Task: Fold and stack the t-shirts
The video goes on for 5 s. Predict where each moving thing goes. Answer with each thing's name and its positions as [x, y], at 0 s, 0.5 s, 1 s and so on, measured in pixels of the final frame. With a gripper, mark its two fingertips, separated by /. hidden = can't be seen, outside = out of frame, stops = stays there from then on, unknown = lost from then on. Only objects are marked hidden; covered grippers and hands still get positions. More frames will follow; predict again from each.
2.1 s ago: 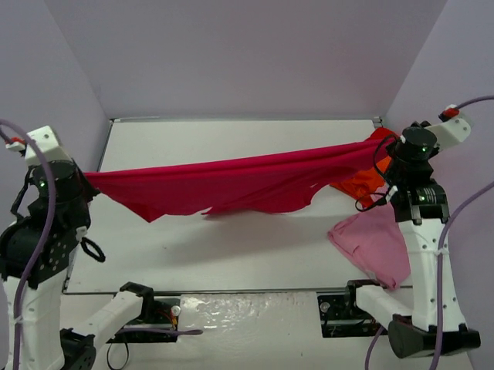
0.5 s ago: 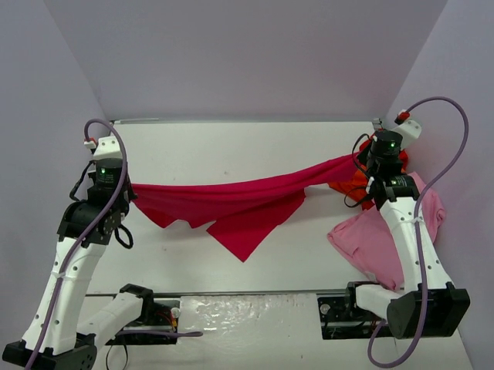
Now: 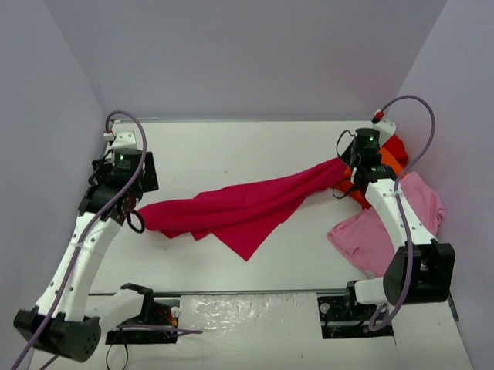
crimson t-shirt: [243, 210] [247, 210] [246, 210] [245, 210] [242, 209] [235, 203] [233, 203] stops
left gripper: [125, 193]/[156, 190] [168, 213]/[194, 211] [188, 215]/[203, 213] [201, 217]/[208, 216] [202, 208]/[207, 209] [198, 176]/[203, 177] [199, 178]/[208, 179] [180, 198]/[206, 195] [165, 207]/[201, 200] [163, 203]/[196, 195] [166, 205]/[193, 198]
right gripper: [340, 158]/[343, 161] [333, 158]/[336, 161] [326, 167]/[329, 170] [322, 174]/[325, 177] [323, 175]/[326, 178] [322, 178]/[325, 181] [321, 181]/[324, 184] [319, 183]/[322, 186] [316, 185]/[319, 188] [314, 187]/[317, 190] [312, 188]/[315, 191]

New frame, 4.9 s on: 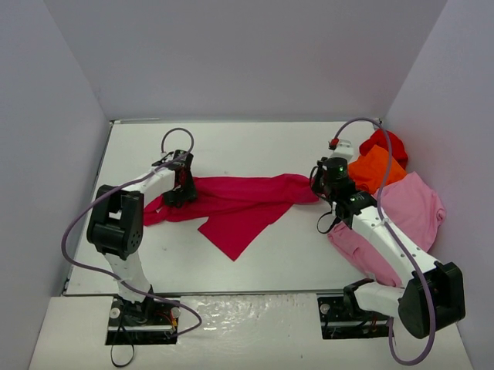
crimson t-shirt: [230, 205] [229, 205] [229, 205] [229, 205] [229, 205] [229, 205] [227, 204] [220, 199] [245, 199] [209, 225] [243, 207]
left gripper: [168, 206]/[194, 199] [160, 197]/[190, 189] [155, 200]/[186, 191] [155, 211]/[185, 200] [160, 210]/[186, 202] [165, 207]/[179, 203] [163, 201]/[175, 197] [142, 167]/[144, 165] [89, 175]/[90, 172] outside [152, 140]/[156, 137]
right gripper: [312, 188]/[315, 191] [310, 189]/[313, 192] [310, 189]/[313, 192] [309, 189]/[312, 192] [308, 190]/[311, 193] [307, 190]/[310, 193] [307, 190]/[310, 193] [315, 181]/[318, 185] [371, 133]/[372, 137] [388, 130]/[390, 134] [310, 116]/[313, 119]

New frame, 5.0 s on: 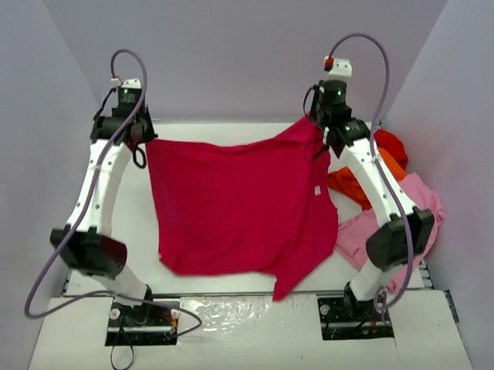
crimson t-shirt: [243, 207] [240, 134] [237, 151] [234, 188] [234, 205] [235, 210] [235, 210] [235, 209] [235, 208] [235, 207] [233, 204]
left gripper: [152, 140]/[156, 137] [138, 118]/[142, 115] [134, 160]/[138, 157] [136, 204]/[140, 201] [121, 217]/[137, 211] [129, 212]/[152, 206] [164, 199]/[176, 197] [182, 190]/[188, 189] [181, 185]/[187, 184] [179, 180]/[185, 178] [170, 193]/[176, 190]
right gripper: [310, 116]/[313, 119] [323, 95]/[326, 98] [325, 141]/[327, 145] [317, 188]/[320, 191] [317, 209]/[330, 212] [309, 205]/[327, 209] [291, 193]/[301, 195] [281, 188]/[287, 189] [281, 192]/[287, 194] [280, 197]/[286, 199] [268, 179]/[273, 181]

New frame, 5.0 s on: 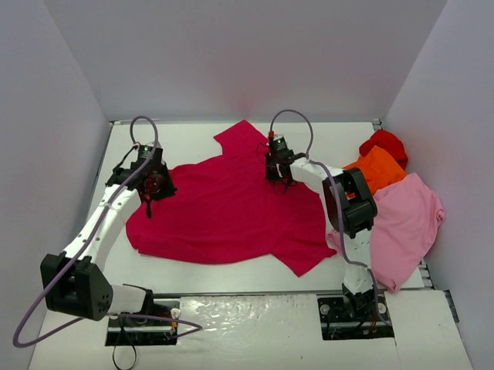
crimson t-shirt: [233, 204] [235, 193] [238, 188] [238, 188] [237, 188] [236, 187] [236, 187] [236, 187] [236, 188] stops
left gripper: [170, 193]/[175, 191] [168, 210]/[172, 207] [168, 210]/[172, 207] [170, 205]/[175, 203] [167, 197]/[172, 196] [160, 189]/[165, 187] [161, 193]/[166, 191] [161, 194]/[166, 192] [161, 195]/[167, 194] [161, 196]/[167, 194] [165, 193]/[170, 191]
right gripper: [267, 178]/[272, 180] [266, 160]/[272, 162] [271, 165]/[277, 167] [245, 190]/[252, 192] [220, 211]/[228, 214] [192, 230]/[200, 234] [171, 231]/[179, 235] [175, 234]/[182, 238] [179, 241]/[185, 244] [185, 259]/[191, 263] [201, 235]/[215, 233]

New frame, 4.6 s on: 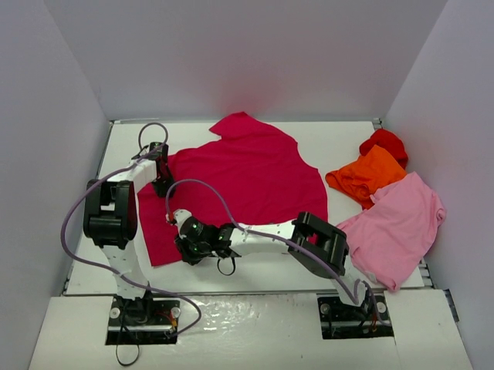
crimson t-shirt: [233, 191] [233, 191] [233, 191] [234, 192] [236, 198] [237, 203] [238, 204] [238, 204] [245, 196] stops
left gripper: [161, 196]/[167, 194] [165, 193]/[171, 191] [170, 202]/[174, 199] [178, 221]/[183, 219] [175, 229]/[181, 228] [168, 218]/[173, 216] [165, 215]/[170, 212] [167, 220]/[172, 217] [169, 220]/[174, 217] [168, 222]/[173, 219] [168, 234]/[173, 231]
right gripper: [185, 261]/[191, 264] [204, 231]/[218, 229] [256, 189]/[265, 189] [279, 194]/[284, 195] [286, 215]/[292, 216] [274, 205]/[281, 207] [267, 177]/[273, 179] [269, 147]/[275, 149] [282, 137]/[287, 140] [265, 147]/[281, 149] [270, 205]/[289, 207]

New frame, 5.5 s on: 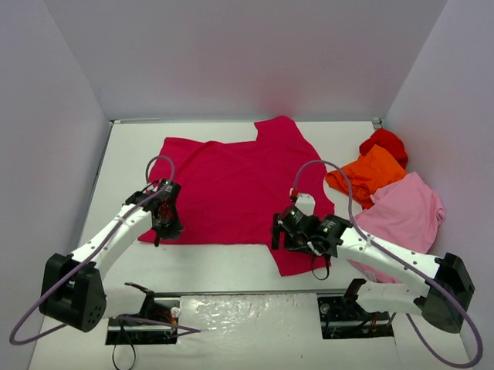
left gripper: [174, 237]/[179, 235] [183, 232]/[189, 231] [191, 228]/[197, 227] [191, 227]/[197, 227] [191, 228]/[197, 227] [192, 228]/[198, 227] [192, 228]/[199, 228] [193, 230]/[199, 229] [193, 232]/[199, 231] [191, 232]/[197, 231] [189, 235]/[195, 234]
right gripper: [275, 248]/[293, 249] [274, 250]/[290, 252] [276, 254]/[290, 257] [282, 263]/[294, 265] [274, 274]/[282, 276] [271, 281]/[277, 283] [277, 272]/[283, 274] [271, 281]/[277, 283] [267, 289]/[274, 292] [267, 285]/[278, 289] [270, 281]/[286, 288]

